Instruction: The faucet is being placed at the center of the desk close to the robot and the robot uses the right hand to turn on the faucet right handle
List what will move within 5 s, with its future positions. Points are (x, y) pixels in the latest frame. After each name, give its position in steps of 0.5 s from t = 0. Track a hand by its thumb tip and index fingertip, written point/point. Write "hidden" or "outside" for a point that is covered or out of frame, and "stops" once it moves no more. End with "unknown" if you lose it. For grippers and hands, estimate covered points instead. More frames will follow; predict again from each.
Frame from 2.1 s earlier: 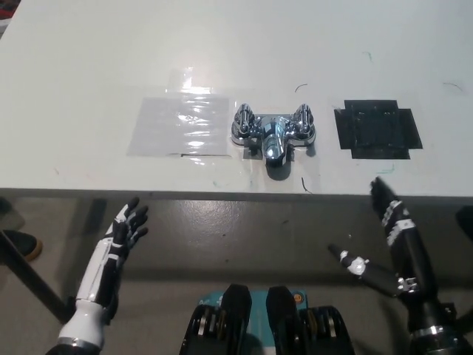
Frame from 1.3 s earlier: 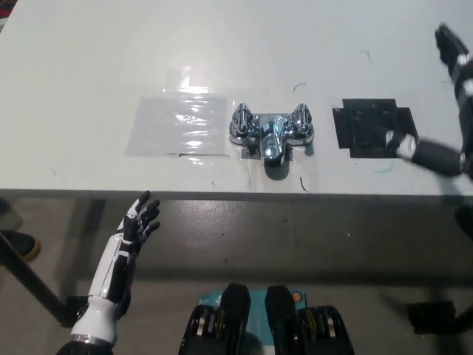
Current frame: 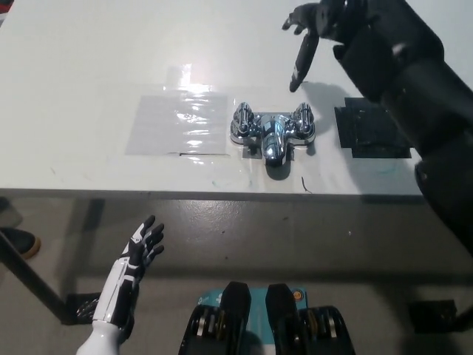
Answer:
chrome faucet lever handle: (305, 118) (305, 118) (305, 118) (305, 118) (305, 118) (305, 118) (305, 118) (305, 118) (307, 117) (313, 115) (317, 112)
left robot hand: (138, 244)/(153, 217) (137, 249)/(152, 220) (139, 249)/(153, 220) (140, 248)/(153, 219) (141, 247)/(153, 218) (141, 245)/(153, 215) (141, 242)/(153, 213) (142, 239)/(154, 209) (142, 238)/(154, 208) stops
right robot hand: (292, 90)/(284, 28) (297, 89)/(285, 27) (297, 105)/(285, 49) (294, 121)/(285, 70) (294, 122)/(298, 63) (291, 120)/(303, 60) (292, 130)/(303, 81) (292, 135)/(303, 94) (296, 130)/(310, 83) (313, 128)/(328, 83) (345, 132)/(357, 89)

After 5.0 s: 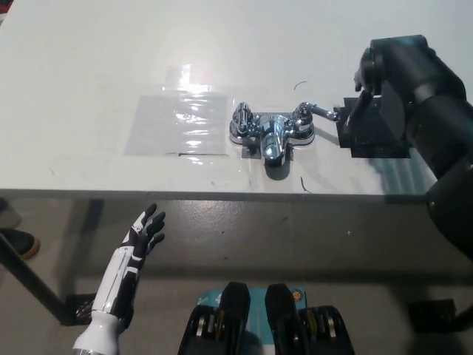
right robot hand: (345, 132)/(357, 89) (338, 120)/(353, 78) (321, 105)/(337, 62) (309, 102)/(319, 61) (311, 117)/(313, 77) (316, 129)/(322, 87) (319, 120)/(331, 73) (320, 114)/(331, 65) (316, 112)/(325, 71) (301, 55)/(304, 16) (318, 51)/(335, 0)

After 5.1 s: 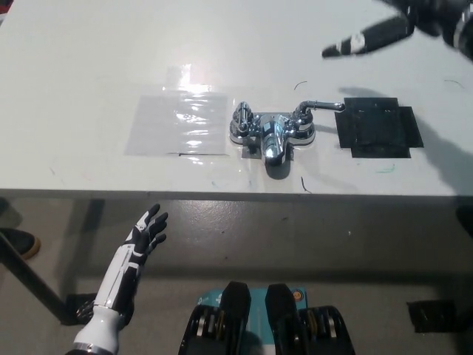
left robot hand: (145, 232)/(158, 205) (141, 218)/(157, 191) (101, 183)/(118, 158) (101, 209)/(120, 183) (101, 227)/(120, 203) (98, 228)/(117, 204) (87, 227)/(107, 203) (83, 226)/(102, 202) (87, 226)/(107, 201) (97, 225)/(117, 200) (98, 225)/(117, 200)
right robot hand: (323, 54)/(344, 0) (316, 202)/(324, 120) (356, 224)/(410, 121) (360, 254)/(411, 186) (357, 279)/(406, 215) (354, 280)/(403, 214) (353, 268)/(405, 203) (347, 262)/(396, 200) (344, 257)/(391, 196) stops

